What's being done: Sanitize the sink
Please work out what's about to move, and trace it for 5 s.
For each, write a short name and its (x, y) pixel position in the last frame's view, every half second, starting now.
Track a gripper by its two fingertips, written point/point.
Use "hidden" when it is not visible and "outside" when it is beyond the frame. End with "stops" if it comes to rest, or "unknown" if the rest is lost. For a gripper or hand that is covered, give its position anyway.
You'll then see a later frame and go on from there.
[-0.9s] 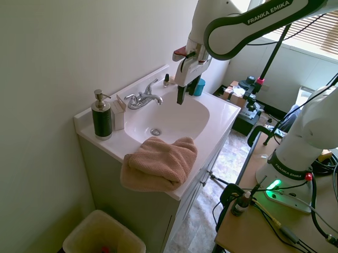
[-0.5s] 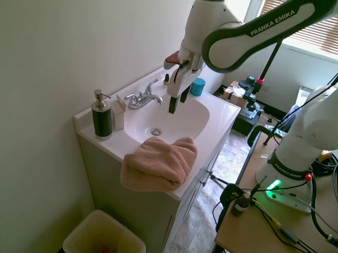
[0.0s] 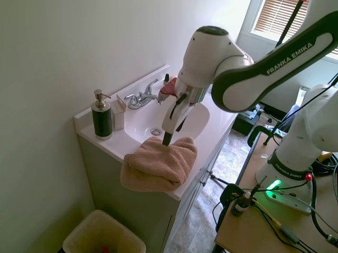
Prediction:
pink towel: (158, 165) (159, 164) (159, 164) (159, 163) (163, 156) (168, 148) (173, 140) (175, 134) (177, 129) (178, 124) (166, 127)
gripper: (178, 133)/(167, 146) (177, 154)/(167, 170) (178, 153)/(167, 168) (176, 154)/(170, 164) (176, 153)/(173, 155) (180, 141)/(179, 141) (182, 141)/(181, 141) (191, 127)/(191, 128) (192, 123)/(192, 125) (184, 121)/(183, 122) (169, 125)/(169, 127)

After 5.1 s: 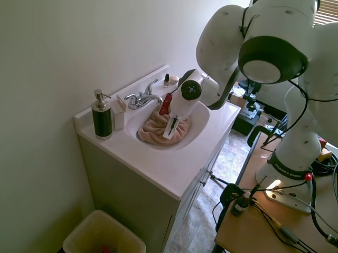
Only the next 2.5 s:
pink towel: (164, 127) (162, 133) (162, 140) (161, 145) (162, 156) (162, 167)
gripper: (169, 127)/(168, 128) (167, 135)/(166, 136) (165, 144)/(164, 145) (164, 147)/(162, 147) (159, 146)/(157, 147) (171, 162)/(169, 163)

